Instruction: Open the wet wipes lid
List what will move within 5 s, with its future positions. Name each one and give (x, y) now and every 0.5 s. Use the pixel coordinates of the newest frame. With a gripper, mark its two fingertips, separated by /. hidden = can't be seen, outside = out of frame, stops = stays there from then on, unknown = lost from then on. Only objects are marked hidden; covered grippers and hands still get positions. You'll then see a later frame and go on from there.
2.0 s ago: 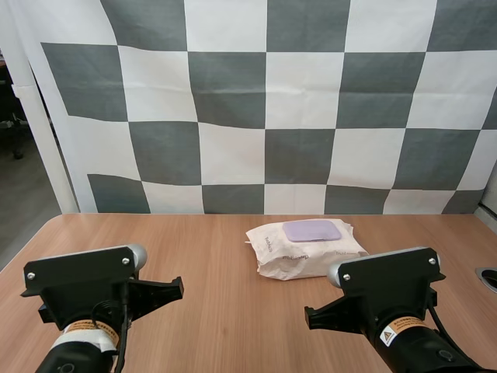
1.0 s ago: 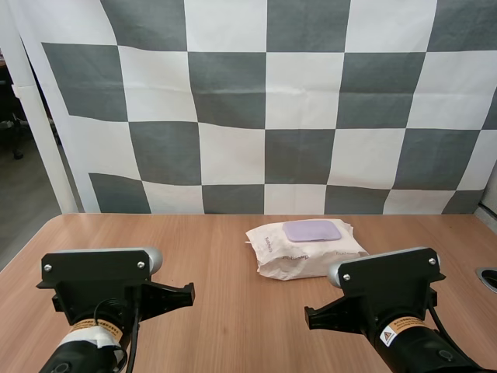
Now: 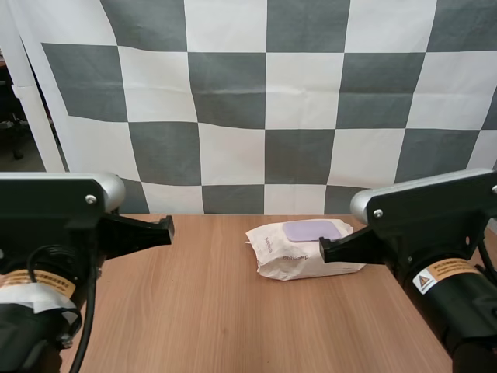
robot's left gripper: (112, 183)/(112, 183) (91, 164)/(91, 164) (141, 195)/(141, 195) (185, 228)/(218, 235) (223, 242)/(256, 254) (233, 234)/(261, 253) (261, 240)/(279, 271) (267, 234)/(286, 262) (268, 240)/(289, 264) (271, 245)/(292, 266) (284, 258)/(288, 263)
robot's right gripper: (368, 195)/(368, 195) (394, 150)/(394, 150) (373, 176)/(373, 176) (346, 202)/(388, 180) (340, 207)/(384, 180) (339, 209)/(381, 184) (339, 211)/(381, 186) (342, 213)/(383, 187) (342, 213)/(383, 187) (342, 214)/(383, 187) (342, 221)/(380, 192)

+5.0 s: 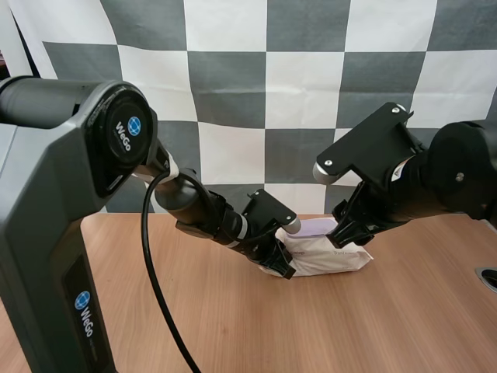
wet wipes pack with purple lid: (311, 248) (309, 248) (303, 247) (301, 247) (290, 244) (290, 246) (290, 246) (290, 246) (288, 248) stops
robot's left gripper: (284, 258)/(288, 263) (281, 260)/(282, 262) (278, 259)/(279, 260) (274, 261)/(275, 262) (265, 259)/(266, 260) (265, 263)/(266, 264) (265, 264)/(266, 265) (266, 265)/(266, 265) (262, 266)/(262, 266) (260, 267)/(260, 268) (263, 269)/(264, 270)
robot's right gripper: (342, 221)/(380, 192) (337, 234)/(359, 194) (322, 238)/(334, 200) (311, 241)/(321, 205) (304, 240)/(315, 204) (300, 245)/(310, 212) (299, 245)/(306, 217) (300, 230)/(300, 230) (305, 245)/(315, 210) (303, 247)/(312, 212) (291, 250)/(300, 217)

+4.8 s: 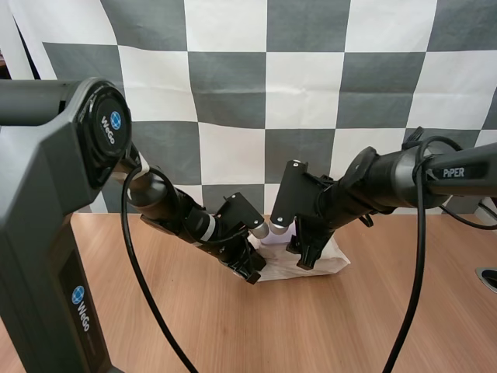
wet wipes pack with purple lid: (288, 251) (289, 251) (290, 252) (289, 251) (288, 250) (289, 250) (294, 255) stops
robot's left gripper: (263, 268)/(263, 269) (260, 267)/(261, 267) (262, 267)/(263, 268) (262, 267)/(263, 268) (262, 268)/(262, 269) (263, 268)/(263, 268) (263, 267)/(264, 267) (263, 266)/(264, 267) (265, 257)/(276, 278) (259, 209)/(269, 241) (252, 182)/(255, 187)
robot's right gripper: (293, 249)/(302, 215) (286, 248)/(298, 216) (288, 238)/(292, 229) (286, 224)/(289, 216) (288, 213)/(288, 212) (286, 203)/(286, 203) (282, 227)/(283, 227) (284, 223)/(284, 223) (301, 158)/(301, 158) (332, 122)/(332, 122) (387, 68)/(387, 68)

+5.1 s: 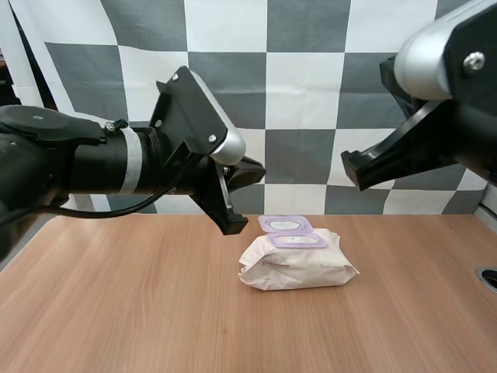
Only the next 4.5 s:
robot's left gripper: (259, 173)/(259, 174) (230, 156)/(230, 157) (169, 204)/(169, 204) (149, 240)/(149, 240) (158, 261)/(158, 261) (160, 267)/(160, 267) (158, 265)/(158, 265) (156, 266)/(157, 266) (154, 265)/(154, 265) unknown
robot's right gripper: (392, 66)/(392, 66) (407, 66)/(407, 66) (360, 175)/(360, 175) (346, 247)/(346, 247) (342, 270)/(342, 270) (344, 279)/(344, 279) stops

